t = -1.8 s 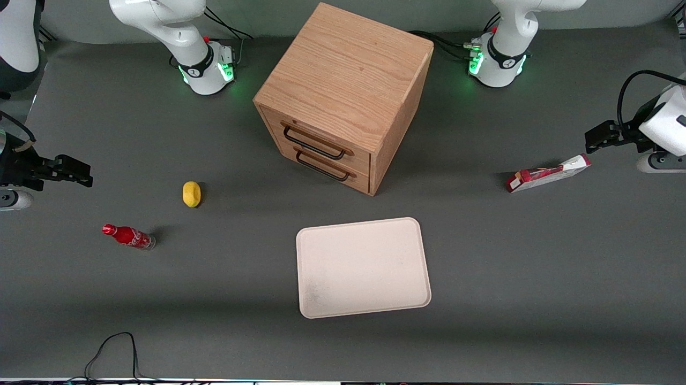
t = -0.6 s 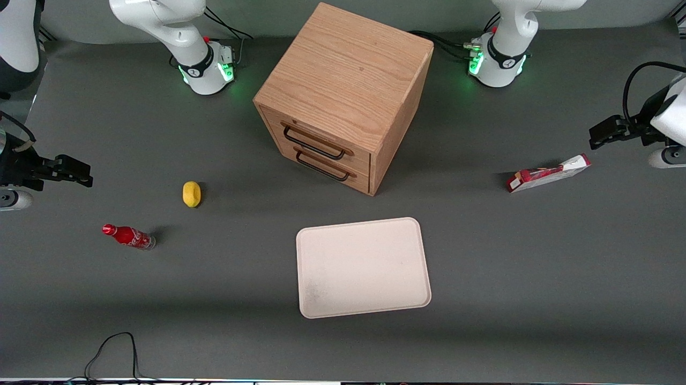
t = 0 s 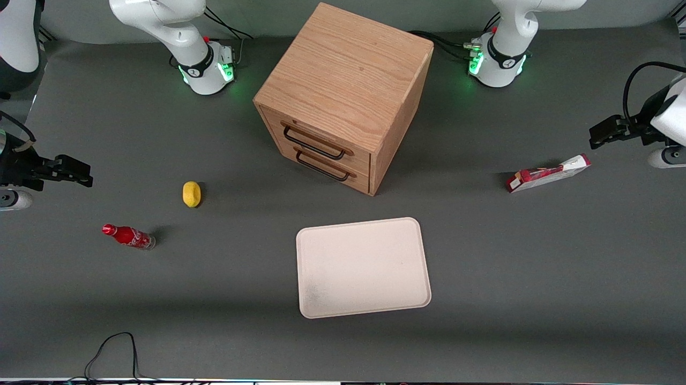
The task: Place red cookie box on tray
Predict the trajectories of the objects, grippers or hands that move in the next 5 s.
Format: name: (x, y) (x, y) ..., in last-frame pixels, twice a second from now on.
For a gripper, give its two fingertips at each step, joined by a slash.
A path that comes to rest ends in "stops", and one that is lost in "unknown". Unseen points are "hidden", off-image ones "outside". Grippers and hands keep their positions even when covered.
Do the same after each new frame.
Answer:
red cookie box: (549, 174) (549, 174) (549, 174) (549, 174) (549, 174) (549, 174) (549, 174) (549, 174) (554, 173) (571, 170) (587, 166)
gripper: (593, 145)/(641, 141) (595, 132)/(643, 130) (651, 95)/outside (630, 92)/(659, 123) (574, 124)/(594, 151) (559, 152)/(571, 180) (552, 153)/(561, 179) (552, 155)/(560, 180) (553, 164)/(556, 173) (554, 169)/(554, 170) (591, 163)/(591, 164)

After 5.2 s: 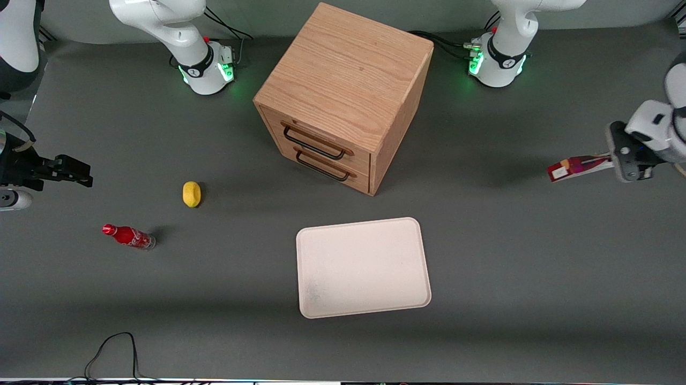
red cookie box: (593, 165) (616, 164) (588, 175) (553, 176) (477, 205) (420, 246) (414, 258) stops
gripper: (612, 157)/(612, 158) (640, 153)/(641, 155) (604, 159)/(606, 160) (556, 161)/(558, 161) (480, 194)/(481, 194) (410, 242)/(412, 242) (413, 252)/(414, 252) (412, 253)/(413, 253) (407, 254)/(417, 253) (397, 256)/(428, 252) (429, 229)/(465, 226)

